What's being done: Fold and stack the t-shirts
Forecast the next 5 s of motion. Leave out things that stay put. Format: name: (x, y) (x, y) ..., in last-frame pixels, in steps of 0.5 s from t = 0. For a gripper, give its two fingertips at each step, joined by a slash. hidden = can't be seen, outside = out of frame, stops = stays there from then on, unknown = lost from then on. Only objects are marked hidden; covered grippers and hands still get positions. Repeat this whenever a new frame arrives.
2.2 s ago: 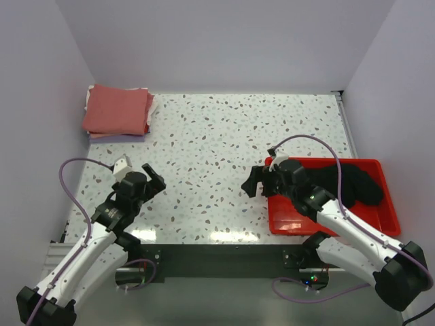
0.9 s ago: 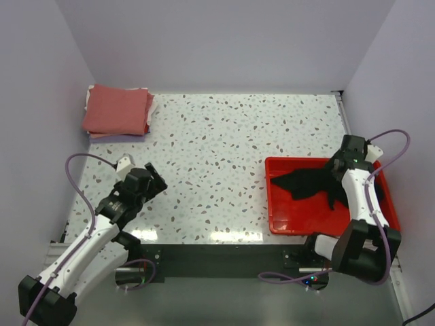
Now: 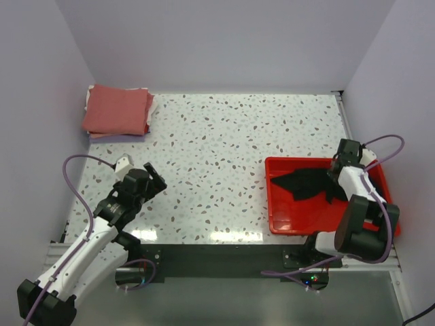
black t-shirt: (333, 184) (326, 157) (293, 137) (233, 144) (209, 168) (206, 169) (207, 170) (206, 169) (200, 169) (187, 173) (181, 176)
robot's left gripper: (142, 191)/(162, 179) (144, 191)/(164, 179) (145, 185)/(164, 173) (142, 184)/(161, 172) (155, 194)/(173, 184) (172, 203)/(189, 196) (180, 202)/(193, 198) (194, 198)/(194, 198) (166, 184)/(166, 184) (139, 179)/(139, 179) (133, 180)/(133, 180)
robot's right gripper: (336, 177)/(337, 179) (337, 156)/(339, 158) (313, 115)/(315, 116) (232, 131)/(234, 131) (205, 155)/(211, 155) (205, 154)/(228, 151) (223, 165)/(247, 160) (227, 166)/(251, 161) (229, 170)/(252, 164) (223, 171)/(244, 165) (215, 179)/(231, 174)

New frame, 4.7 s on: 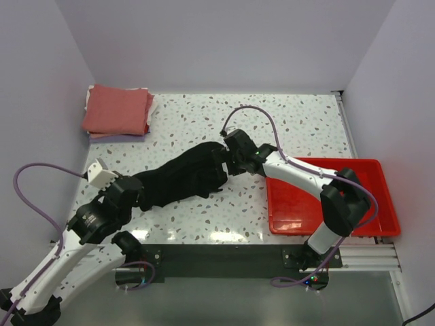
black t-shirt: (181, 176) (181, 176) (179, 167) (178, 138) (187, 117) (198, 97) (200, 111) (195, 149) (191, 182) stops
robot's left gripper: (134, 179)/(134, 179) (132, 179)/(132, 179) (126, 150)/(126, 150) (61, 104)/(61, 104) (56, 71)/(56, 71) (107, 30)/(107, 30) (95, 25)/(95, 25) (111, 150)/(111, 150) (91, 167)/(108, 150) (139, 189)/(157, 175) (144, 203)/(161, 188)
robot's right gripper: (218, 174)/(238, 168) (220, 179)/(222, 178) (240, 143)/(240, 143) (281, 92)/(281, 92) (291, 78)/(292, 78) (276, 44)/(276, 44) (300, 32)/(300, 32) (228, 194)/(228, 194) (203, 249)/(215, 229) (201, 166)/(221, 156) (199, 157)/(217, 148)

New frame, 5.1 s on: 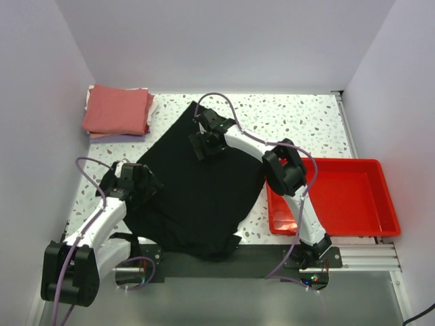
black t-shirt: (191, 182) (202, 172) (214, 158) (211, 145) (208, 141) (207, 141) (207, 141) (207, 141) (205, 143) (199, 149) (194, 155)
robot's left gripper: (143, 200)/(160, 186) (144, 182)/(162, 170) (179, 152)/(199, 147) (176, 116)/(194, 111) (177, 100)/(199, 98) (149, 188)/(171, 177) (154, 197)/(164, 189) (157, 170)/(157, 170) (144, 186)/(144, 186) (126, 195)/(126, 195) (109, 193)/(109, 193)
robot's right gripper: (200, 158)/(219, 149) (223, 143)/(242, 142) (241, 147)/(261, 148) (238, 146)/(257, 147) (230, 142)/(249, 141) (230, 169)/(250, 165) (236, 174)/(255, 170) (238, 179)/(258, 174) (241, 181)/(261, 176) (238, 180)/(258, 176) (223, 173)/(243, 167)

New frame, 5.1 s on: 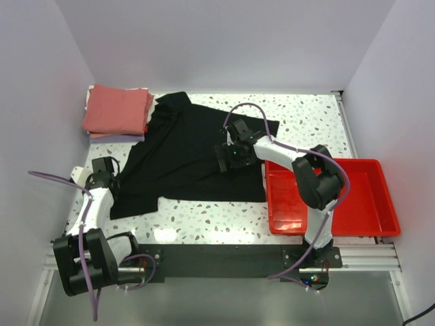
black t-shirt: (193, 156) (191, 154) (189, 152) (189, 152) (189, 152) (189, 152) (190, 153) (172, 139) (141, 143) (130, 178) (154, 191)
robot's left gripper: (109, 193)/(109, 193) (110, 190)/(110, 190) (111, 187)/(111, 187) (110, 187)/(110, 187) (110, 187)/(110, 187) (110, 187)/(110, 187) (113, 185)/(113, 185) (97, 137)/(97, 137) (24, 85)/(24, 85) outside (10, 88)/(10, 88)
robot's right gripper: (221, 171)/(240, 166) (210, 155)/(229, 149) (228, 160)/(250, 155) (238, 182)/(257, 178) (243, 180)/(259, 176) (241, 180)/(255, 177) (249, 183)/(250, 183) (250, 145)/(250, 145) (278, 108)/(279, 108) (311, 113)/(311, 112) (274, 108)/(275, 107)

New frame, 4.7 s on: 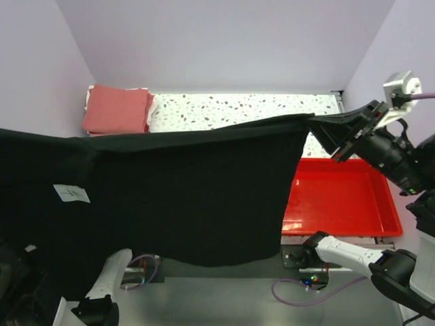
black t-shirt: (136, 200) (170, 183) (177, 178) (178, 177) (179, 181) stops
robot's left gripper: outside (82, 96)/(82, 96) (119, 117)/(119, 117) (114, 123)/(114, 123) (116, 153)/(116, 153) (114, 166)/(114, 166) (114, 170)/(114, 170) (114, 170)/(114, 170) (118, 169)/(118, 169) (123, 165)/(123, 165) (124, 167)/(124, 167)
robot's right gripper: (303, 114)/(303, 113) (261, 119)/(261, 119) (250, 130)/(250, 130) (250, 127)/(250, 127) (253, 129)/(254, 129) (255, 135)/(255, 135) (256, 151)/(256, 151) (245, 155)/(258, 153) (222, 161)/(238, 152) (175, 184)/(189, 171) (151, 184)/(165, 177)

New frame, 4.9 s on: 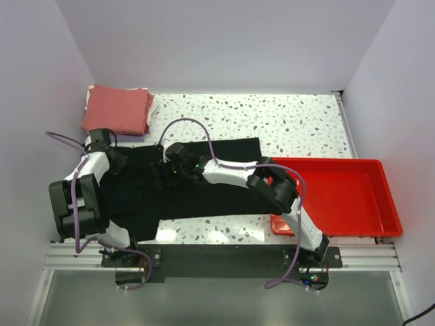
robot's left gripper: (123, 167)/(123, 167) (123, 167)/(123, 167) (118, 167)/(118, 167) (116, 178)/(117, 177) (104, 188)/(117, 167) (115, 202)/(127, 182) (121, 206)/(129, 192) (126, 197)/(129, 193) (129, 193)/(129, 193) (128, 200)/(128, 200) (110, 211)/(127, 191)
robot's right gripper: (154, 185)/(169, 177) (153, 175)/(159, 174) (158, 182)/(160, 181) (157, 184)/(162, 183) (153, 188)/(173, 182) (155, 193)/(173, 183) (157, 192)/(171, 185) (160, 188)/(162, 186) (159, 190)/(161, 189) (164, 195)/(168, 194) (159, 199)/(177, 190)

